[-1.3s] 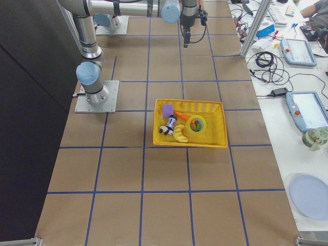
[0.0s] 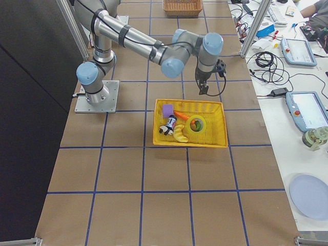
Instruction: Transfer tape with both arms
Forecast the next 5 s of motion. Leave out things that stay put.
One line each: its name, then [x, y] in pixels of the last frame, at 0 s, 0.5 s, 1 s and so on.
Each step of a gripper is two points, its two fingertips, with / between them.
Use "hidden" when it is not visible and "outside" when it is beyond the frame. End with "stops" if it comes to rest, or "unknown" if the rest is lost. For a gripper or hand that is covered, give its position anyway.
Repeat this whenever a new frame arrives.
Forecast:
yellow tape roll: [196, 125] [196, 125] [196, 125] [195, 123] [192, 112] [183, 87] [175, 63] [170, 50] stops
right gripper: [201, 95]/[205, 93] [200, 109]/[203, 106] [198, 123]/[201, 120] [198, 121]/[200, 119] [194, 109]/[195, 107] [185, 84]/[186, 82] [176, 59]/[176, 57] [175, 45]/[175, 43] [182, 46]/[183, 44] [190, 47]/[190, 44] [189, 49]/[190, 46]

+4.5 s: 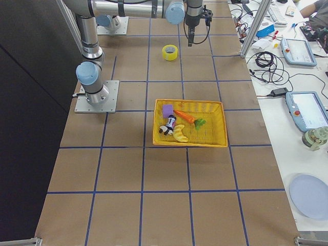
right gripper: [190, 47]/[190, 44] [189, 49]/[190, 46] [189, 51]/[190, 48] [188, 53]/[189, 50] [188, 54]/[189, 51] stops

